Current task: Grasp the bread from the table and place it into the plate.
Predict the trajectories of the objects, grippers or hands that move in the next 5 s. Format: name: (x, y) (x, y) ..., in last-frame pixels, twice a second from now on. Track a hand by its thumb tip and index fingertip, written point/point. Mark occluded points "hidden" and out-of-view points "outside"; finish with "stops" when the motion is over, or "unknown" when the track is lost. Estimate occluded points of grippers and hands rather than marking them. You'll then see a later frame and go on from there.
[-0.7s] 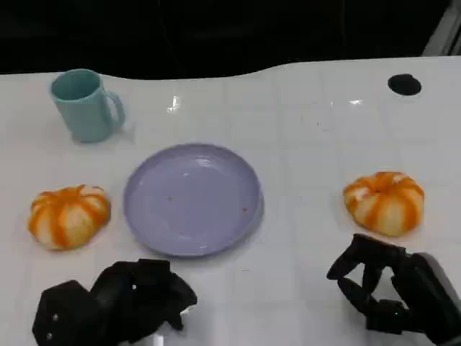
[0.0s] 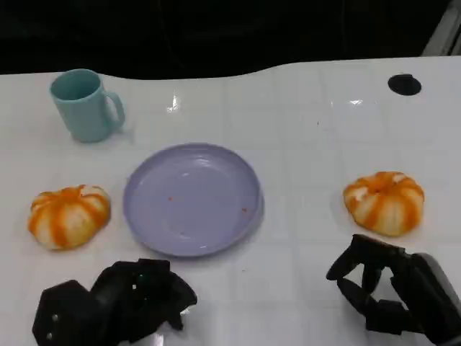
orange-striped bread roll: (384, 203) (384, 203) (384, 203) (384, 203) (384, 203) (384, 203) (381, 205) (379, 203) (366, 190) (319, 181) (259, 186)
right black robot hand: (339, 281)/(328, 278) (339, 277)/(327, 271) (344, 265)/(331, 241) (361, 243)/(351, 180) (365, 242)/(355, 169) (369, 242)/(356, 174) (372, 234)/(358, 185) (374, 228)/(362, 192) (360, 220)/(352, 187) (318, 213)/(309, 180) (263, 217)/(249, 186)

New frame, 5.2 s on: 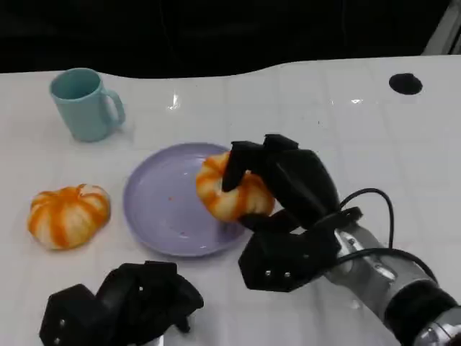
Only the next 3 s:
orange-striped bread roll: (235, 187) (205, 202) (201, 212) stops
right black robot hand: (241, 219)/(225, 189) (213, 229)/(189, 178) (213, 230)/(191, 161) (253, 246)/(232, 167) (314, 245)/(297, 197) (346, 270)/(333, 266) (348, 280)/(336, 276)

